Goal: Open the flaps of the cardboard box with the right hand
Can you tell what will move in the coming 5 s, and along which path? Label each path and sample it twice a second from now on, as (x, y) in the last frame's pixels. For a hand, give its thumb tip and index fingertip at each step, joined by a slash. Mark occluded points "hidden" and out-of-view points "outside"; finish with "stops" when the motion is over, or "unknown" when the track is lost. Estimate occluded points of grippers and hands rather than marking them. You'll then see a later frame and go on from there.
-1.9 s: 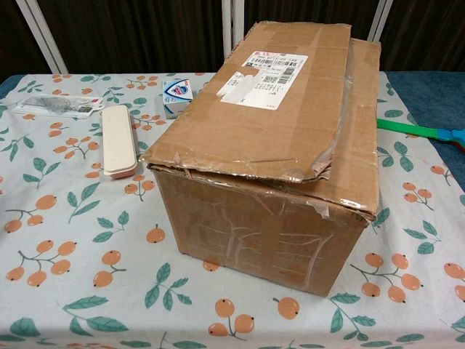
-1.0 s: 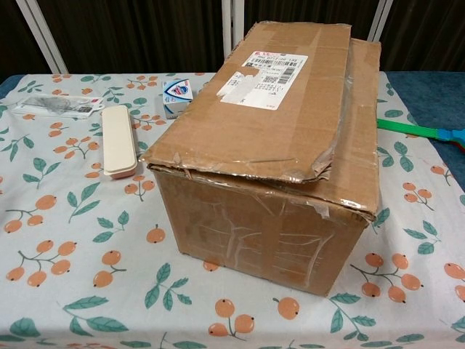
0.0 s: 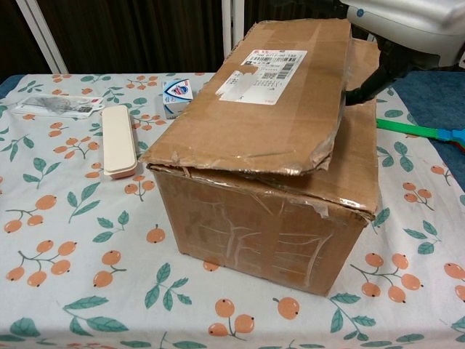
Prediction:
large cardboard box: (267, 157) (262, 151) (248, 146) (264, 159) (264, 159) (264, 159) (264, 159) (274, 160) (279, 157) (280, 158) (296, 154)
right robot hand: (328, 100)/(273, 4) (251, 17)/(233, 0) (178, 2)/(150, 0) (190, 0)/(168, 13) (237, 9)/(215, 69) (235, 43)/(201, 94) (239, 64)/(201, 110) (248, 46)/(221, 100) (286, 8)/(254, 49) outside outside

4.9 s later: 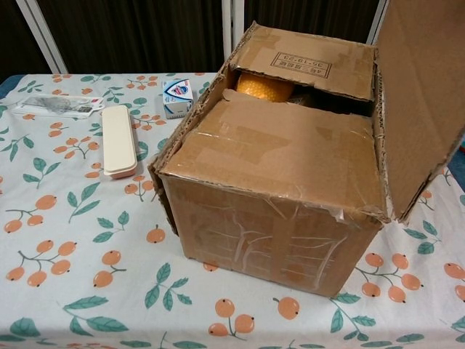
large cardboard box: (298, 151) (288, 164) (284, 164) (284, 164) (287, 160) (288, 148) (288, 148) (288, 157) stops
right robot hand: outside outside outside (302, 92)/(286, 15) (312, 84)/(299, 9) outside outside outside outside (376, 72)/(315, 70) (352, 81)/(291, 79)

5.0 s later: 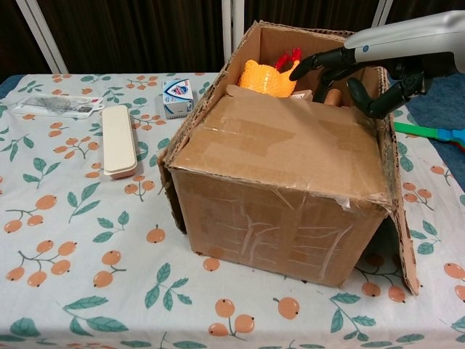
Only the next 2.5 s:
large cardboard box: (288, 157) (282, 160) (285, 150) (286, 143) (283, 161) (280, 181)
right robot hand: (352, 81)/(291, 79) (361, 25)/(287, 20) outside outside outside outside

